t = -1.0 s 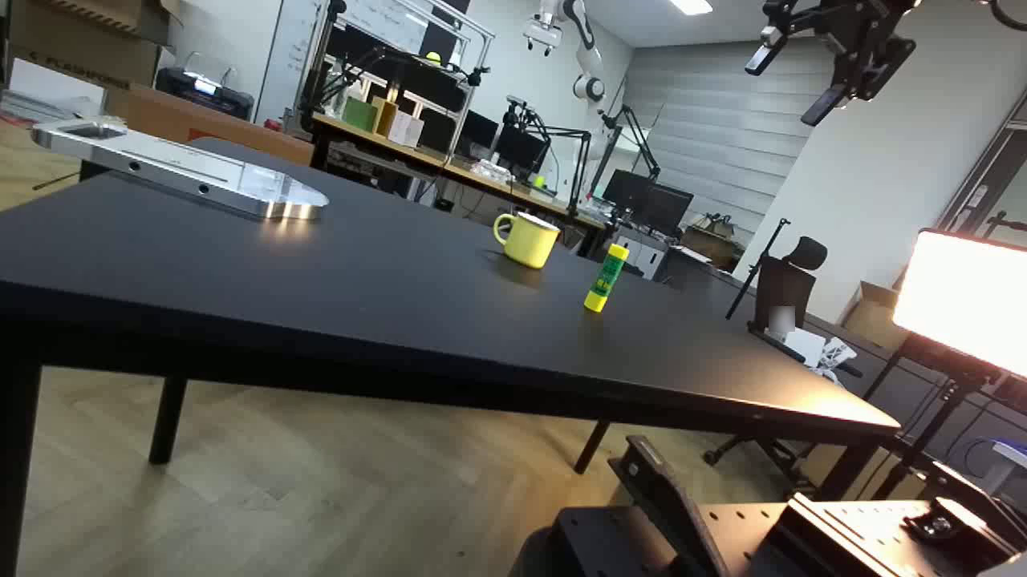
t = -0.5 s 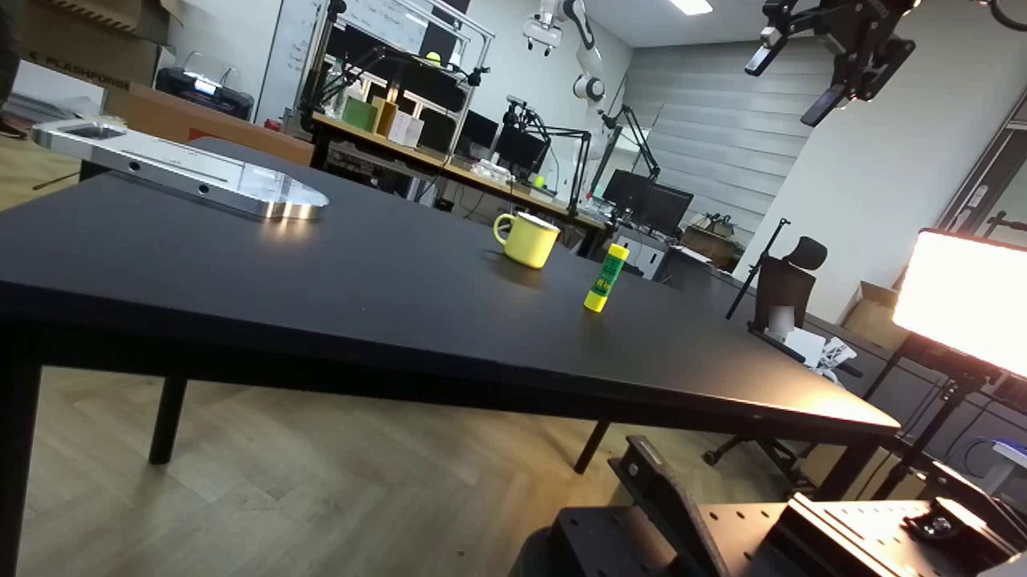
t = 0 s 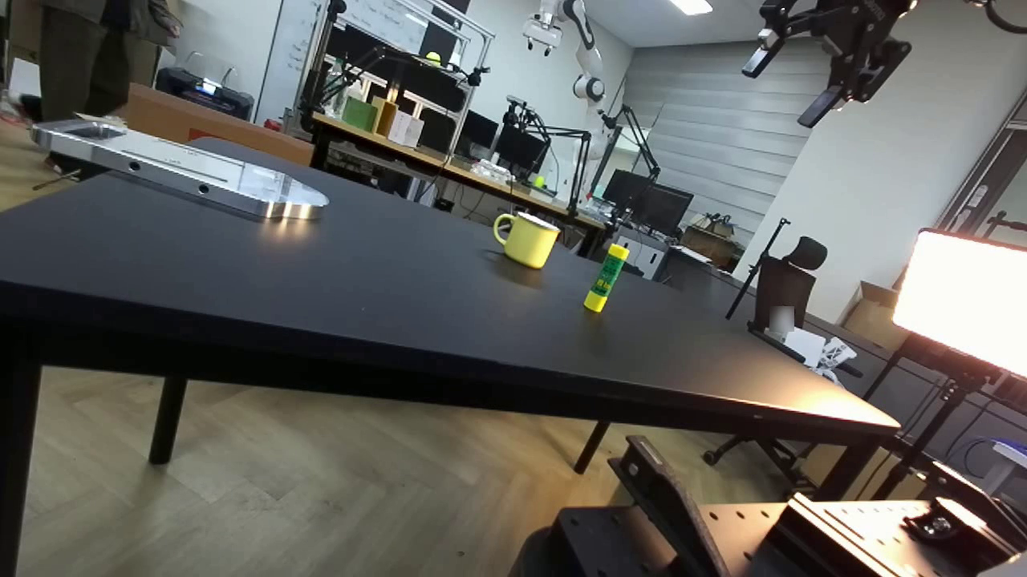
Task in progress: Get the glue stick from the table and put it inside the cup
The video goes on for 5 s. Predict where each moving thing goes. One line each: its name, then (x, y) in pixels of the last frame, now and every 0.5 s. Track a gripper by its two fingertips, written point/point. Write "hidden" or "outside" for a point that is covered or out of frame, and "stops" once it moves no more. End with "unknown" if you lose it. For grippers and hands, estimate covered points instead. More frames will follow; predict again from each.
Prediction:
green and yellow glue stick: (607, 277) (607, 277) (607, 277) (607, 277) (607, 277) (607, 277) (598, 258) (576, 210) (569, 200) (566, 199) (560, 204)
black robot gripper: (748, 75)/(806, 125) (673, 137)/(724, 173) (617, 197)/(663, 227) (585, 244)/(629, 267) (589, 252)/(624, 268) (602, 250)/(626, 261) (601, 229)/(619, 238) (580, 181)/(598, 192) (574, 171)/(592, 183) (571, 171)/(589, 183) (563, 175)/(584, 189)

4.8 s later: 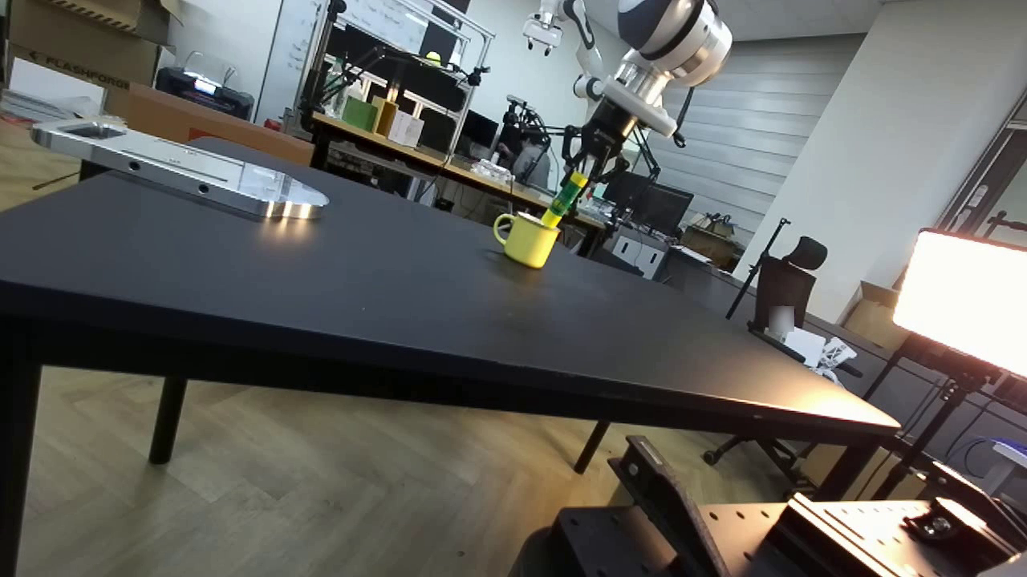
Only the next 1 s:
green and yellow glue stick: (565, 199) (553, 213) (542, 227)
black robot gripper: (570, 171)/(587, 183) (554, 181)/(579, 197) (538, 190)/(570, 212)

